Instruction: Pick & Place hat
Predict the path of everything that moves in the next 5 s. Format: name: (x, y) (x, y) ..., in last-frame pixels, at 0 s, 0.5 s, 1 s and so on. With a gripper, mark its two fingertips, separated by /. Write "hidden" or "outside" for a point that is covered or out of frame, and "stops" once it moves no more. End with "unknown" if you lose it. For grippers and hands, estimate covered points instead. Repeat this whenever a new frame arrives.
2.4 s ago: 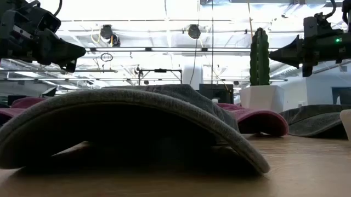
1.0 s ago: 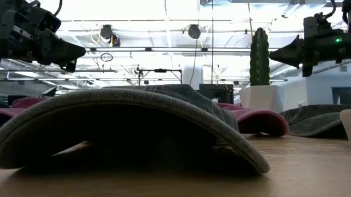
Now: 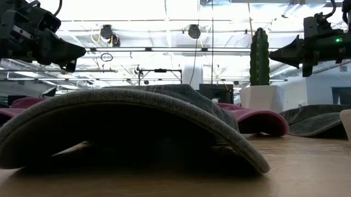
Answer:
robot's left gripper: (86, 52)/(86, 51) (86, 52)/(86, 51) (86, 52)/(86, 51) (86, 52)/(86, 51) (86, 51)/(86, 51) (87, 44)/(87, 44) (90, 29)/(90, 29) (94, 23)/(94, 22) (100, 19)/(100, 19) (107, 13)/(107, 13) (108, 15)/(108, 15)
robot's right gripper: (269, 63)/(269, 63) (269, 63)/(269, 63) (269, 63)/(269, 63) (269, 63)/(269, 63) (269, 63)/(269, 63) (269, 63)/(269, 63) (268, 57)/(268, 58) (272, 39)/(272, 39) (264, 51)/(263, 53) (243, 62)/(239, 64) (229, 93)/(225, 93)

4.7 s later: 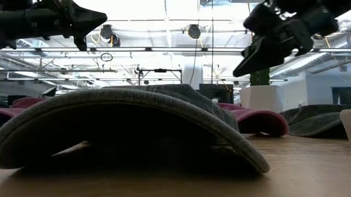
maroon baseball cap: (245, 119) (245, 119) (244, 119) (241, 119) (240, 119) (199, 65) (177, 78) hidden hidden hidden hidden
robot's left gripper: (108, 15)/(108, 15) (108, 16)/(108, 16) (108, 17)/(108, 16) (109, 18)/(108, 17) (109, 18)/(108, 18) (109, 19)/(109, 19) (109, 18)/(109, 18) (109, 19)/(109, 19) (109, 20)/(109, 20) (109, 21)/(109, 21) (110, 23)/(110, 23)
robot's right gripper: (236, 74)/(232, 75) (230, 98)/(226, 99) (233, 106)/(228, 106) (230, 107)/(227, 107) (227, 105)/(227, 105) (198, 50)/(198, 50) (178, 66)/(178, 66) (177, 97)/(177, 97) (177, 97)/(177, 97) (177, 97)/(179, 95) (163, 67)/(163, 68)

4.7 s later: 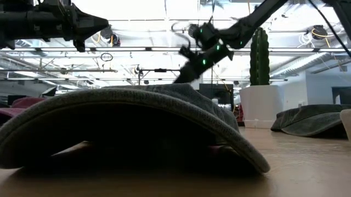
tan baseball cap: hidden hidden hidden hidden hidden hidden hidden hidden (147, 100) (147, 100) (143, 90)
robot's left gripper: (109, 22)/(109, 21) (110, 24)/(110, 24) (113, 41)/(112, 37) (134, 63)/(133, 56) (134, 106)/(135, 103) (123, 114)/(124, 112) (126, 112)/(126, 111) (131, 108)/(131, 108) (149, 92)/(149, 92) (150, 86)/(149, 86) (144, 80)/(144, 80)
robot's right gripper: (170, 82)/(172, 80) (164, 69)/(163, 72) (187, 77)/(186, 81) (234, 62)/(229, 69) (245, 68)/(239, 73) (245, 68)/(239, 73) (245, 68)/(239, 74) (246, 70)/(240, 75) stops

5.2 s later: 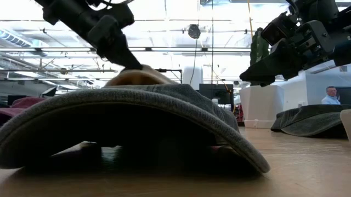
tan baseball cap: (141, 83) (136, 78) (120, 61) (106, 76) (100, 91) hidden hidden hidden hidden hidden hidden
robot's left gripper: (143, 68)/(143, 68) (139, 64)/(139, 64) (124, 47)/(124, 47) (113, 65)/(113, 65) (108, 86)/(108, 86) (103, 98)/(103, 98) (101, 98)/(101, 99) (111, 80)/(111, 80) (86, 92)/(87, 93) (90, 101)/(90, 102) (79, 100)/(79, 102)
robot's right gripper: (247, 72)/(241, 77) (247, 73)/(241, 77) (254, 76)/(245, 78) (254, 74)/(244, 77) (254, 76)/(245, 79) (254, 77)/(245, 79) (254, 77)/(245, 79) (254, 77)/(245, 79) stops

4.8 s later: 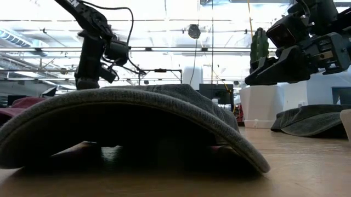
maroon baseball cap: (26, 115) (26, 115) (26, 115) (26, 115) (26, 115) (26, 115) (27, 115) (76, 96) (130, 79) hidden hidden
robot's left gripper: (80, 100)/(81, 103) (92, 102)/(93, 104) (96, 104)/(99, 105) (105, 85)/(106, 85) (48, 82)/(46, 81) (24, 100)/(16, 101) (40, 110)/(32, 110) (75, 89)/(75, 89) (130, 67)/(129, 67) (159, 93)/(159, 93) (176, 90)/(176, 90)

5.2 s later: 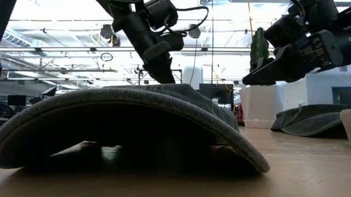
robot's left gripper: (175, 91)/(176, 90) (169, 75)/(170, 74) (150, 37)/(150, 36) (143, 27)/(143, 26) (138, 27)/(137, 25) (138, 26)/(137, 26) (138, 28)/(137, 25) (138, 29)/(137, 28) (138, 29)/(138, 27) (140, 31)/(140, 29) (141, 28)/(141, 27)
robot's right gripper: (251, 79)/(244, 81) (242, 65)/(237, 70) (191, 63)/(191, 65) (166, 98)/(170, 98) (168, 102)/(172, 103) (176, 110)/(179, 111) (176, 109)/(176, 109) (171, 80)/(171, 80) (180, 60)/(180, 60) (179, 67)/(179, 67) (178, 89)/(178, 89)

